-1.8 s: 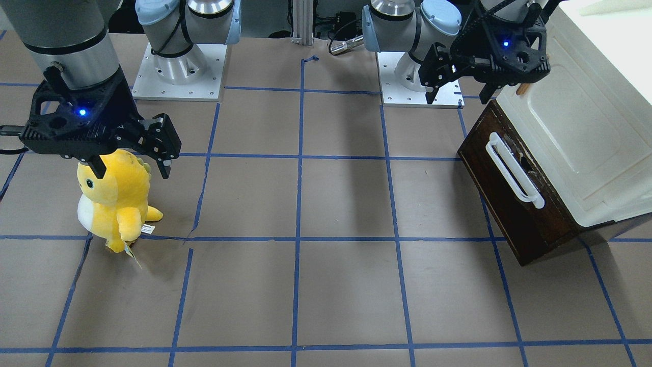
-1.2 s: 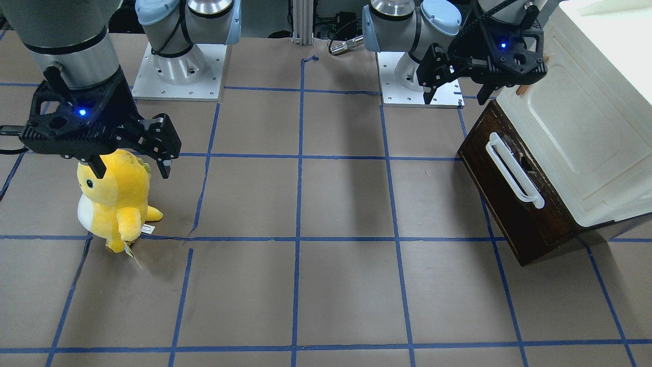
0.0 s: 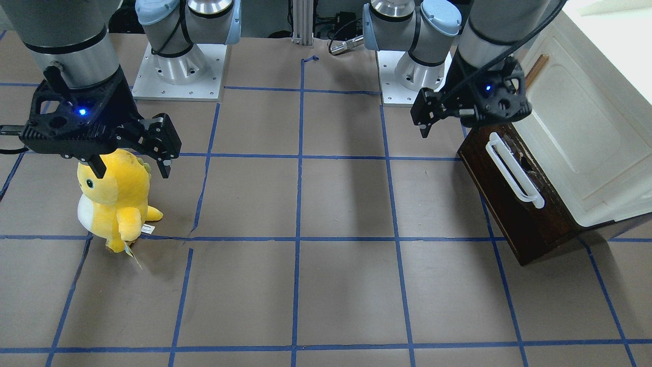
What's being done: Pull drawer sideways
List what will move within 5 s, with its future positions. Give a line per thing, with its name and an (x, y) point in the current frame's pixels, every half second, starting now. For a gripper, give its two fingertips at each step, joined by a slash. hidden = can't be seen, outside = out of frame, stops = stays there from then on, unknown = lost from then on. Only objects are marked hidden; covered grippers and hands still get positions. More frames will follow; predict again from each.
robot's left gripper: (471, 126)/(425, 133) (474, 154)/(431, 165) (493, 157)/(455, 167) (491, 169)/(461, 180) (498, 169)/(471, 178) (513, 163)/(488, 171) (517, 160)/(495, 171) (516, 157)/(495, 173) (513, 159)/(502, 169) (511, 162)/(505, 167) (509, 164)/(505, 168)

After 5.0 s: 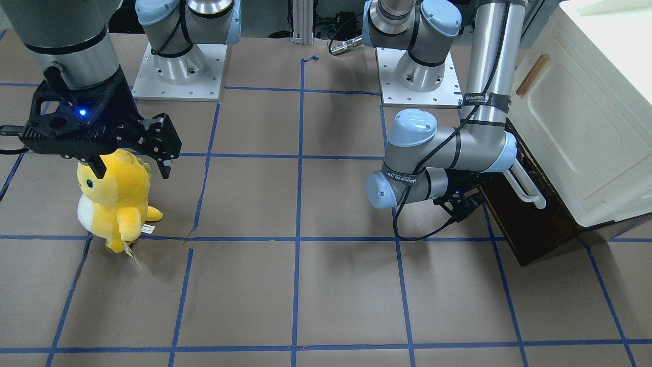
dark wooden drawer with white handle: (538, 177) (537, 177) (535, 177) (533, 178) (529, 178) (525, 179) (522, 180) (520, 180) stops
robot's left gripper: (509, 164)/(505, 168) (507, 165)/(503, 169) (506, 165)/(502, 169) (502, 166)/(498, 170) (495, 167)/(491, 171) (489, 169)/(485, 173) (483, 171)/(479, 175) (477, 171)/(473, 175) (477, 171)/(472, 175) stops

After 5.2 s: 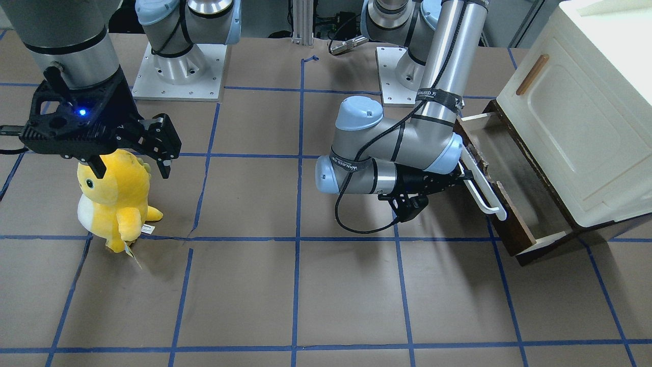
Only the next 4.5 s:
robot's left gripper: (472, 175)/(468, 179) (465, 175)/(461, 179) (463, 175)/(459, 179) (467, 163)/(449, 179) (467, 136)/(437, 159) (459, 111)/(418, 135) (441, 105)/(395, 120) (430, 133)/(383, 141) (434, 150)/(386, 157) (434, 152)/(386, 159)

